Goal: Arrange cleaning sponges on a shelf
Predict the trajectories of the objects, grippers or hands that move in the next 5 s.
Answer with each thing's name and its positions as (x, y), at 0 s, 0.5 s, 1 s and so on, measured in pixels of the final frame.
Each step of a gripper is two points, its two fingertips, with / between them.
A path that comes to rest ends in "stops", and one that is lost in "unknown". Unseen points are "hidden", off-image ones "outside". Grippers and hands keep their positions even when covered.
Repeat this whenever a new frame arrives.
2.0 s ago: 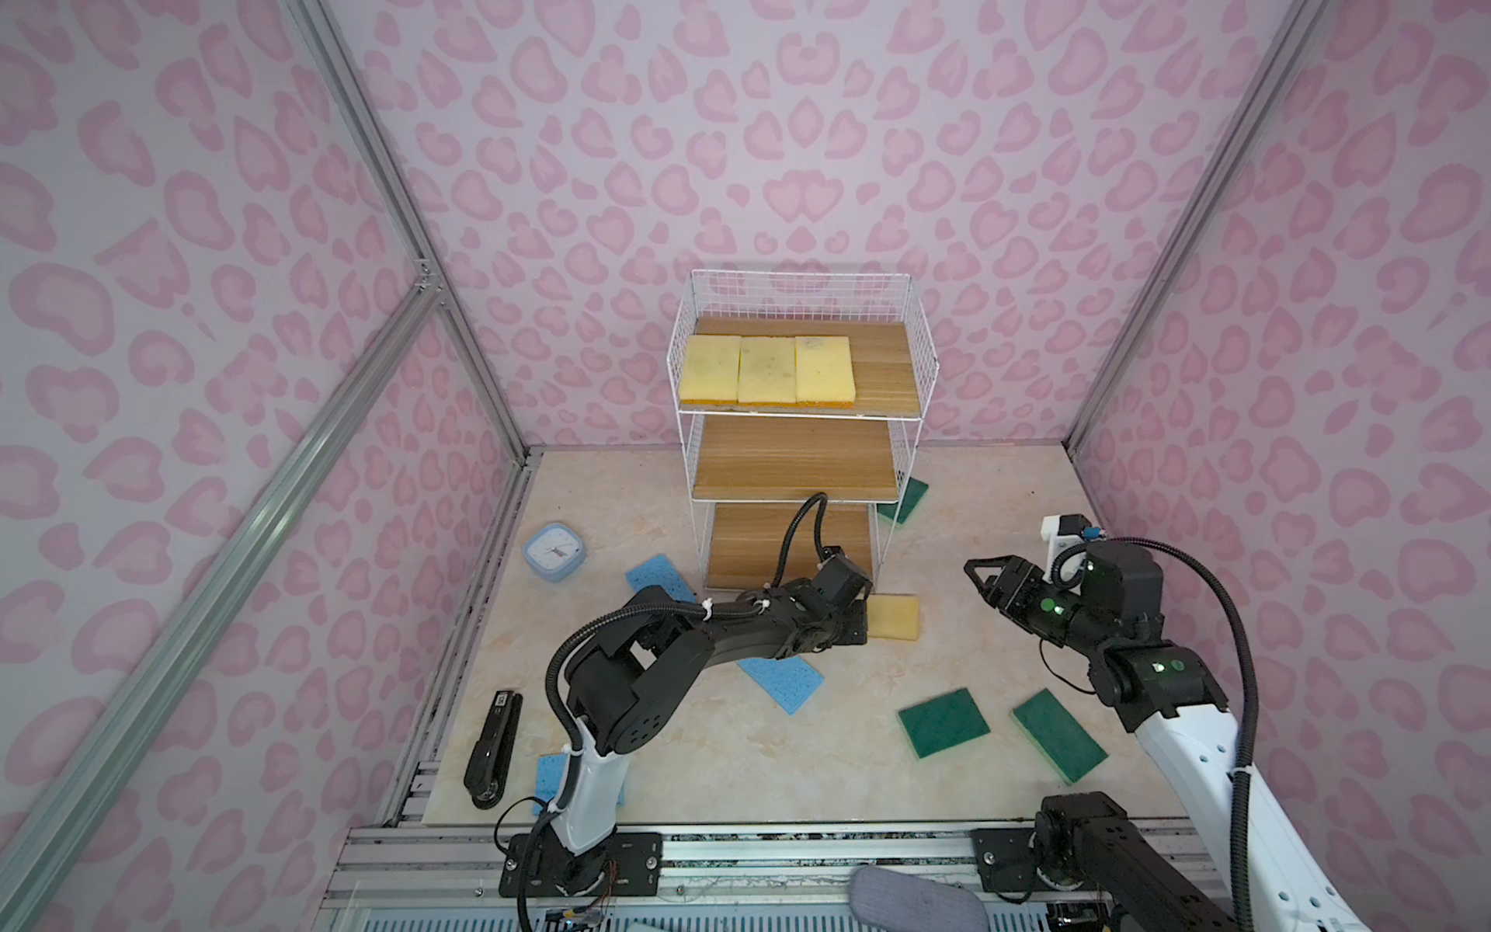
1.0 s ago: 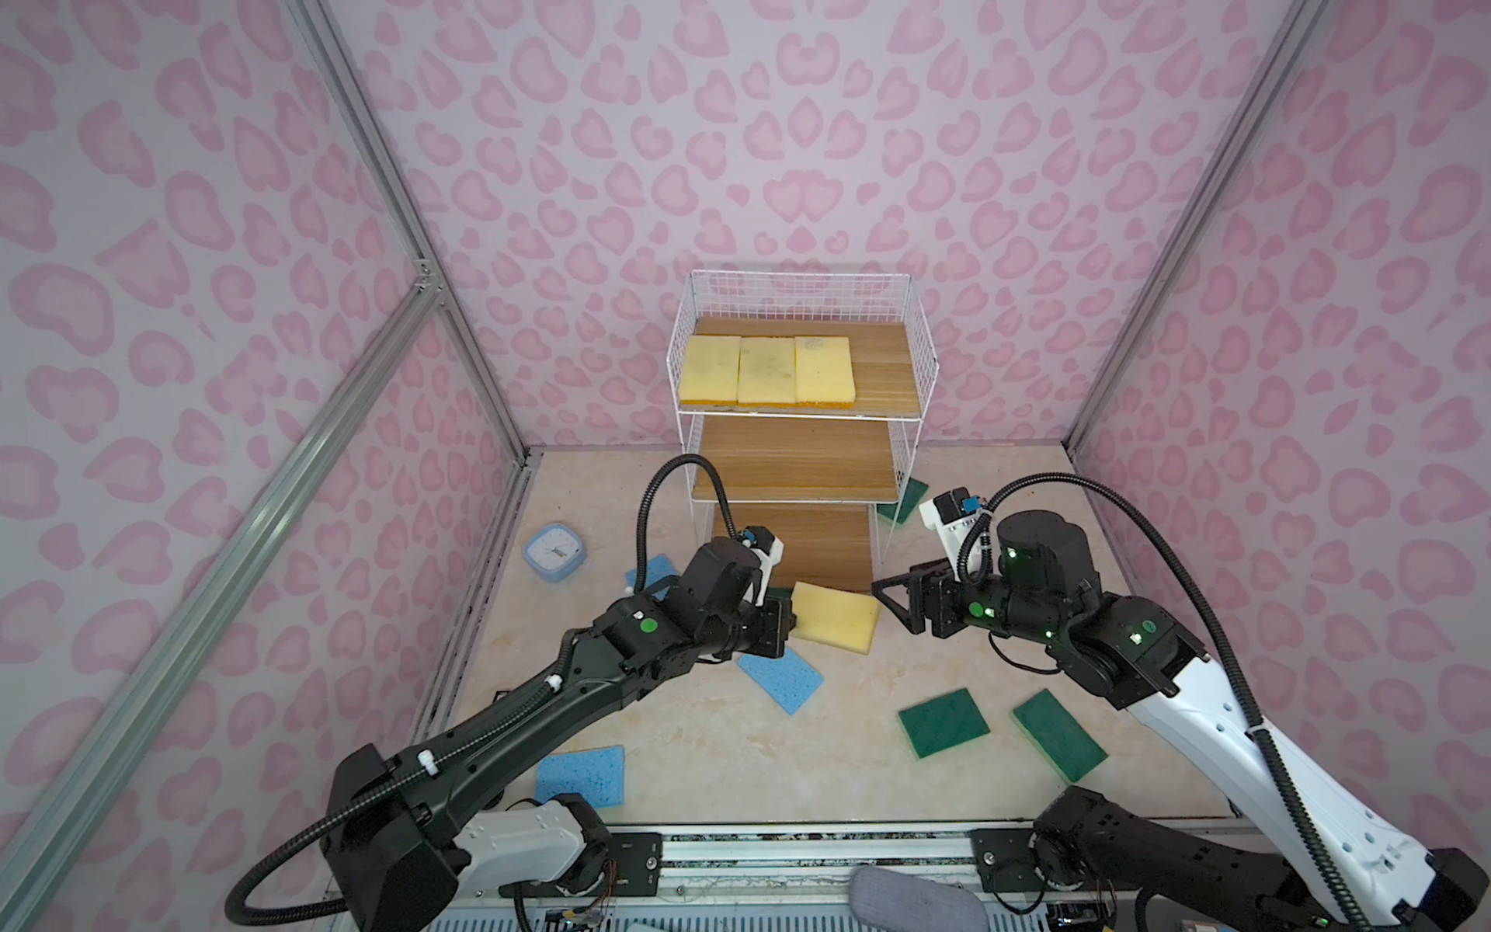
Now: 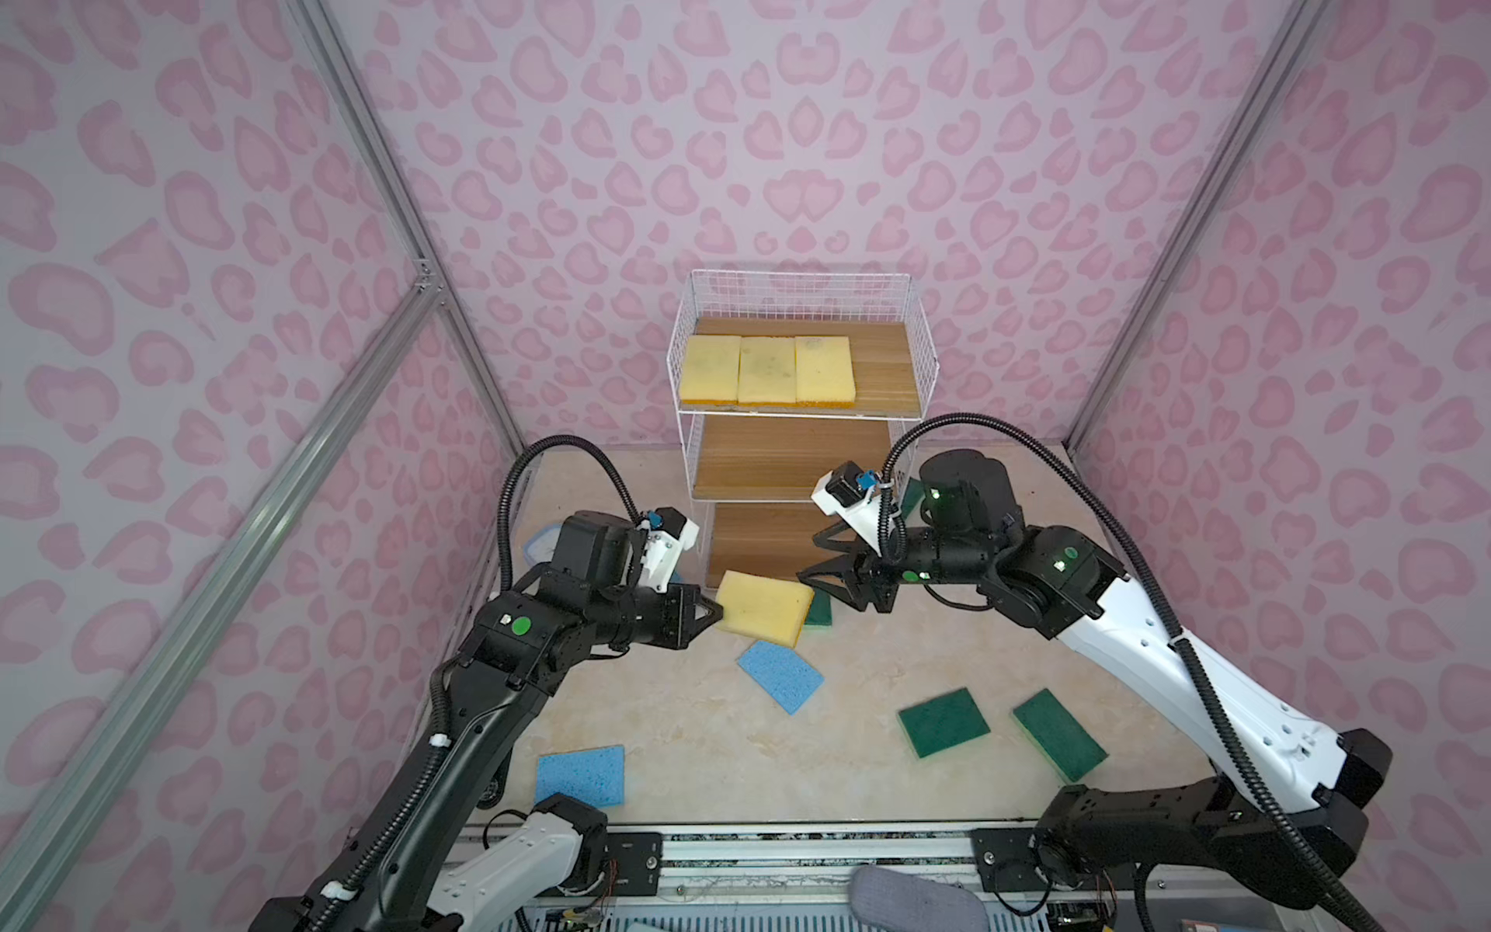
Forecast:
yellow sponge: (762, 608) (757, 597) (753, 587) (760, 582) (787, 508) (852, 397) (883, 338) (883, 344) (878, 350) (876, 357) (880, 364)
robot's left gripper: (721, 612)/(722, 612) (719, 600)/(720, 600) (712, 592)/(713, 592) (698, 583)/(724, 587) (659, 584)/(717, 590) (655, 601)/(713, 607) (659, 607)/(716, 613) stops
robot's right gripper: (800, 574)/(815, 542) (794, 580)/(805, 555) (789, 578)/(798, 565) (797, 563)/(797, 562) (840, 503)/(841, 503) (907, 392)/(908, 392) (920, 348)/(922, 348) (913, 347)/(914, 347) (896, 359)/(897, 358) (874, 366)/(904, 359) (864, 369)/(922, 355)

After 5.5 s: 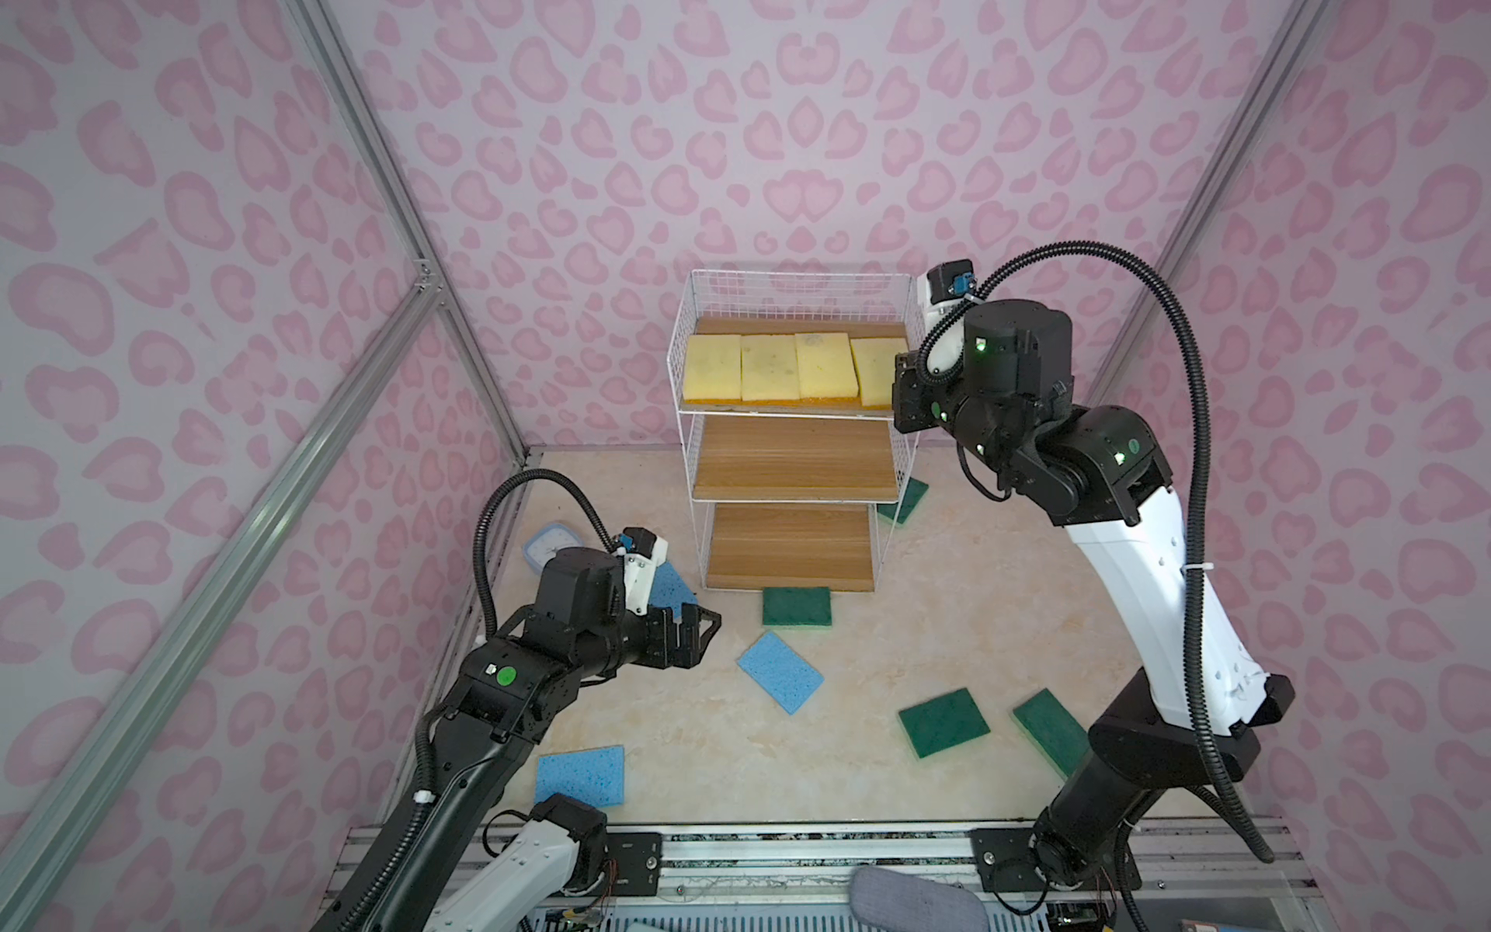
blue sponge: (780, 673) (780, 673) (780, 673) (779, 673) (779, 673) (776, 667) (774, 658) (775, 624) (774, 605) (771, 571) (749, 507)
robot's left gripper: (663, 613)/(719, 620) (673, 645)/(718, 647) (718, 689)/(753, 688) (732, 685)/(763, 678) (756, 668)/(758, 667) (767, 648)/(768, 648) (747, 641)/(748, 640) (748, 599)/(749, 599) (747, 596)/(749, 595) (679, 613)/(734, 601) (651, 656)/(708, 646)
robot's right gripper: (899, 359)/(911, 357) (913, 453)/(935, 449) (909, 587)/(927, 586) (933, 612)/(946, 615) (931, 620)/(945, 623) (907, 636)/(929, 639) (852, 668)/(870, 666) (810, 648)/(826, 648) (796, 639)/(798, 639) (794, 605)/(794, 605) (755, 540)/(756, 540)

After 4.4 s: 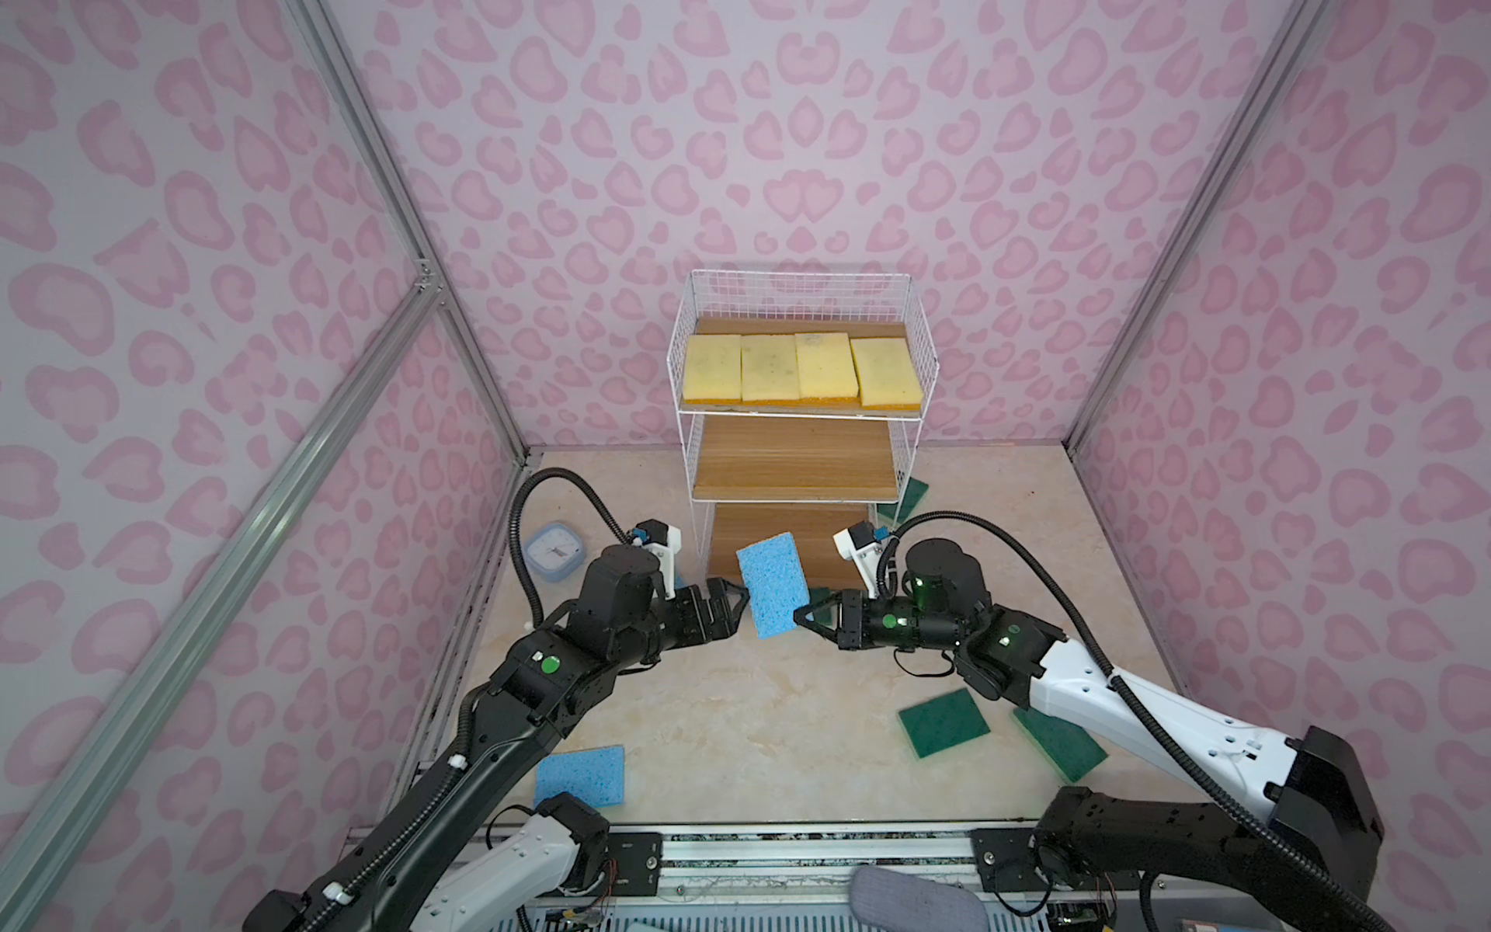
blue sponge: (776, 585) (753, 515) (736, 475) (734, 447) (727, 454) stops
robot's left gripper: (693, 605)/(748, 594) (652, 651)/(709, 640) stops
robot's right gripper: (795, 616)/(795, 616) (765, 549)/(766, 549) (747, 505)/(748, 505) (744, 472)/(746, 473) (729, 473)/(742, 482) (727, 469)/(757, 486) (720, 488)/(762, 498) (738, 503)/(768, 509) (760, 507)/(761, 508) (754, 498)/(755, 498) (745, 496)/(749, 498)

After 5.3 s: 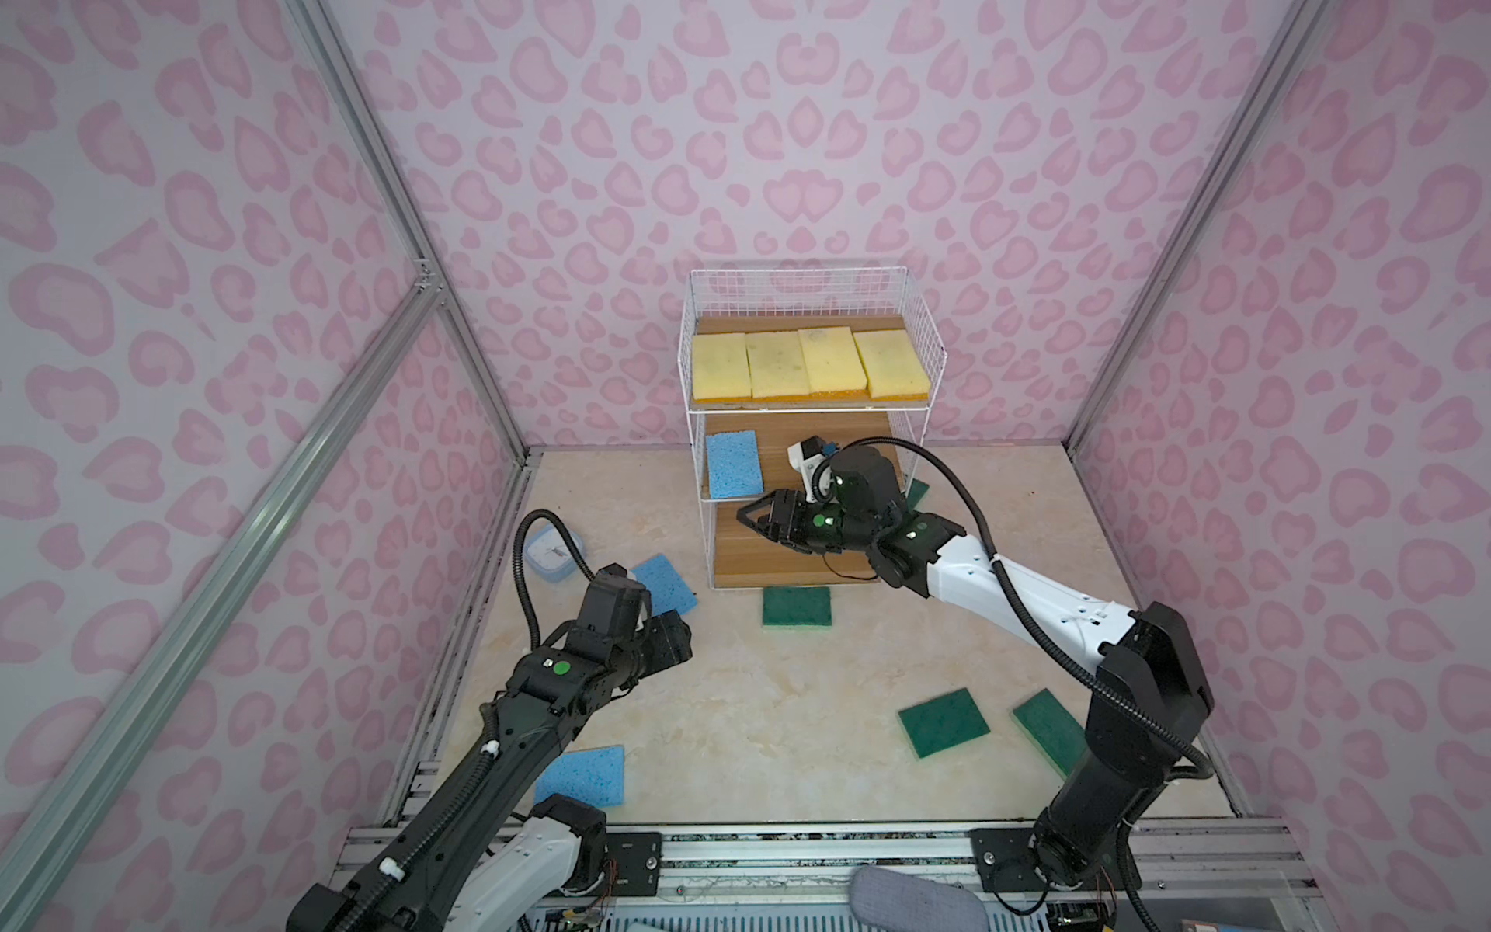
blue sponge: (662, 589) (662, 589) (662, 589) (667, 586) (674, 582) (678, 583) (678, 589) (678, 595) (710, 570) (769, 522) (789, 485)
robot's left gripper: (644, 649)/(689, 631) (644, 633)/(677, 612) (642, 619)/(668, 601) (658, 604)/(660, 603) (665, 592)/(667, 591) (669, 618)/(671, 617) (670, 623)/(671, 623) (669, 623)/(671, 622) (667, 613)/(681, 607) (646, 620)/(694, 598) (645, 621)/(693, 601)
robot's right gripper: (739, 513)/(758, 521) (774, 560)/(796, 565) (837, 572)/(859, 579) (861, 580)/(883, 588) (796, 599)/(820, 602) (688, 627)/(713, 625) (685, 617)/(707, 617) (692, 619)/(705, 619) (720, 606)/(721, 606) (784, 548)/(785, 549) (813, 504)/(814, 505)

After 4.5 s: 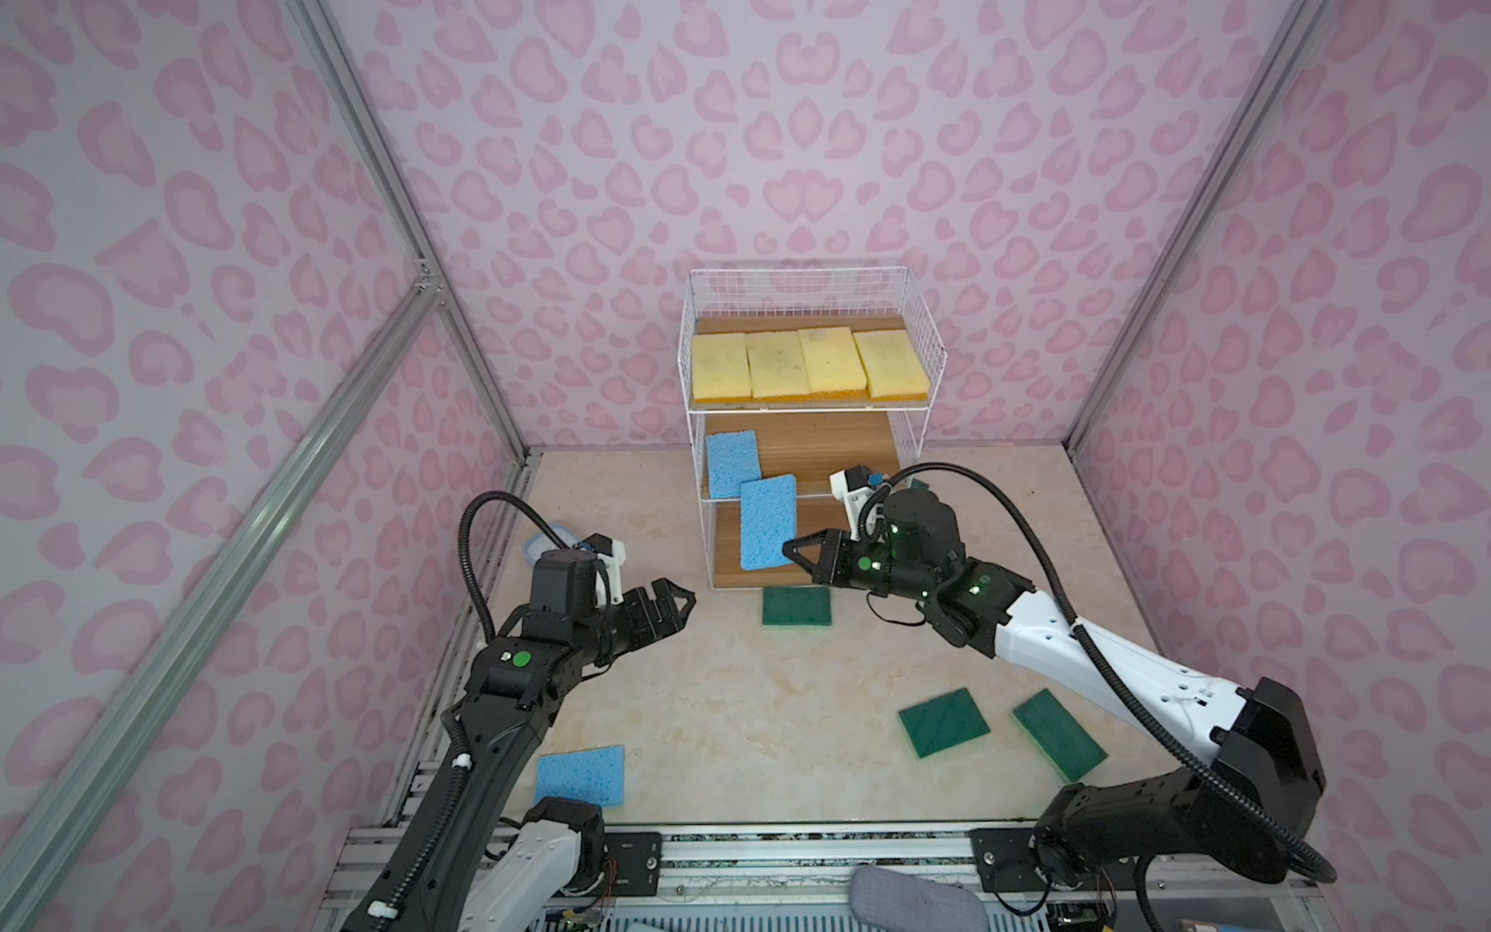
blue sponge: (769, 522) (789, 485) (798, 463) (796, 461) (794, 464) (794, 464) (791, 462) stops
robot's left gripper: (646, 620)/(694, 598) (645, 621)/(693, 601) (643, 621)/(693, 602) (643, 622)/(693, 603) (643, 622)/(694, 604) (643, 623)/(694, 604) (644, 624)/(694, 605) (644, 624)/(694, 606) (643, 624)/(694, 606) (614, 648)/(669, 620) (610, 710)/(661, 681)
robot's right gripper: (784, 548)/(785, 548) (813, 504)/(814, 505) (814, 485)/(817, 487) (799, 476)/(813, 485) (799, 470)/(832, 488) (820, 512)/(831, 517) (807, 495)/(808, 496) (809, 482)/(810, 482) (802, 476)/(805, 478) (806, 489)/(823, 499) (831, 565)/(858, 571)

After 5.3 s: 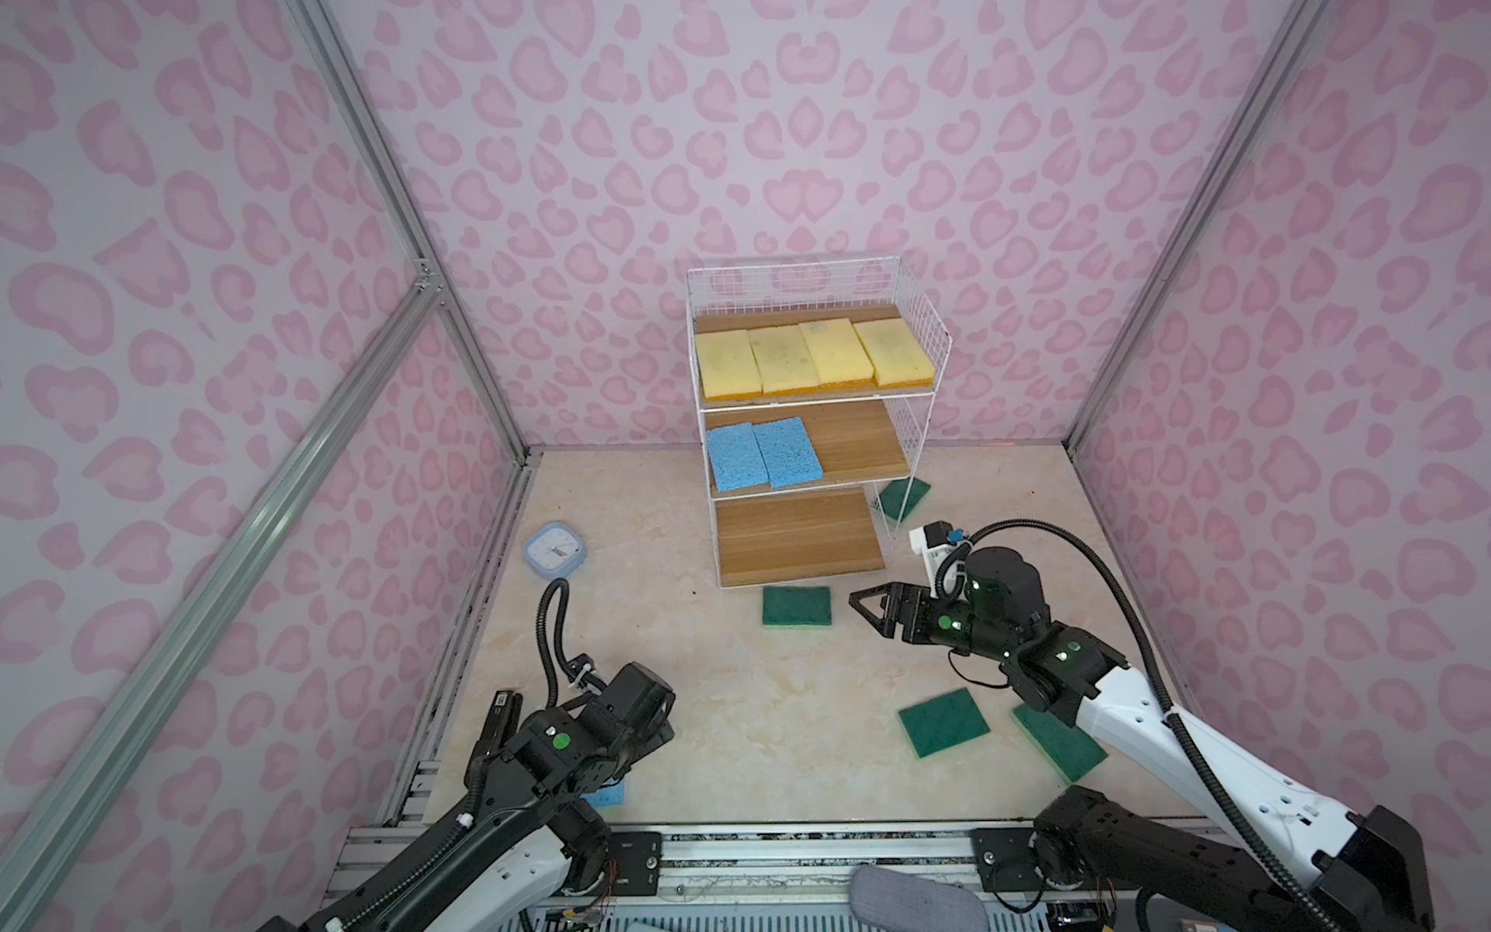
blue sponge: (580, 778) (580, 778) (580, 778) (584, 774) (608, 754) (704, 704) hidden (704, 704) (705, 700) (713, 687) (713, 687)
robot's left gripper: (604, 749)/(656, 717) (599, 770)/(649, 736) (615, 752)/(663, 723) (621, 753)/(676, 718) (645, 729)/(699, 702) (792, 651)/(846, 636) (750, 697)/(752, 696) (701, 739)/(702, 738) (679, 723)/(680, 722) (708, 652)/(709, 652) (677, 696)/(679, 695)
robot's right gripper: (851, 598)/(880, 602) (874, 604)/(904, 609) (878, 601)/(907, 606) (881, 595)/(910, 601) (888, 595)/(917, 601) (926, 587)/(954, 599) (914, 588)/(939, 602) (903, 585)/(930, 599) (894, 575)/(921, 589) stops

